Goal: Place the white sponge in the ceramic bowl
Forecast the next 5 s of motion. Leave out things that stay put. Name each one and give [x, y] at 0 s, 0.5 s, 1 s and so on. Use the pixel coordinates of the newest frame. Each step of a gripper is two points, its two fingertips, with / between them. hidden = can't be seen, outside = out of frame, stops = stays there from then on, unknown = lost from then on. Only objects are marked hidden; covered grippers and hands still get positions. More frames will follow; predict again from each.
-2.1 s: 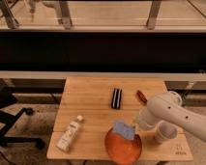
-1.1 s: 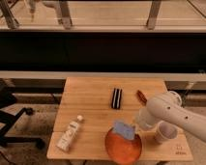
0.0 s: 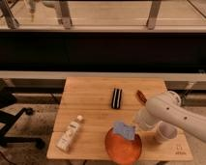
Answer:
robot's right gripper: [134, 128]/[133, 126] [134, 128]/[133, 126] [134, 128]/[133, 126] [134, 128]/[133, 126] [134, 128]/[133, 126] [134, 127]/[133, 126] [133, 127]/[132, 125] [133, 126]/[132, 124] stops

